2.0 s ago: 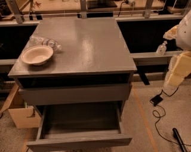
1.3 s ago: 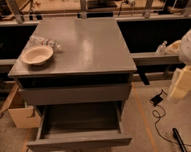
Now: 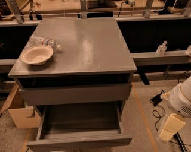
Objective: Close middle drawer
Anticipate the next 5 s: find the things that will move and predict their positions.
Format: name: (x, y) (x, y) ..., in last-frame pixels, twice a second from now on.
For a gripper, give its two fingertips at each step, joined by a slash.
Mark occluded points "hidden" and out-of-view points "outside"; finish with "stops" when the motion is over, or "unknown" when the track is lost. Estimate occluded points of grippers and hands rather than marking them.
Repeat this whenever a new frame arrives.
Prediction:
robot gripper: (161, 97)/(161, 141) (153, 113)/(148, 151) (143, 127)/(135, 151) (135, 137)/(126, 151) (131, 140)/(122, 151) (128, 143)/(119, 151) (126, 146)/(118, 151) (122, 151)/(117, 151) (118, 151)/(115, 151) (111, 151)/(111, 151) (107, 149)/(107, 150)

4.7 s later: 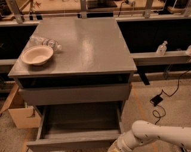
gray wooden drawer: (80, 126) (80, 124) (80, 122) (80, 119) (80, 115) (80, 112) (80, 109) (80, 107) stops
robot gripper: (109, 151)/(109, 151) (105, 147)/(105, 149) (102, 144)/(102, 147) (99, 139)/(99, 142) (94, 131)/(94, 133) (91, 125)/(91, 127) (88, 118)/(88, 121) (87, 115)/(87, 118) stops

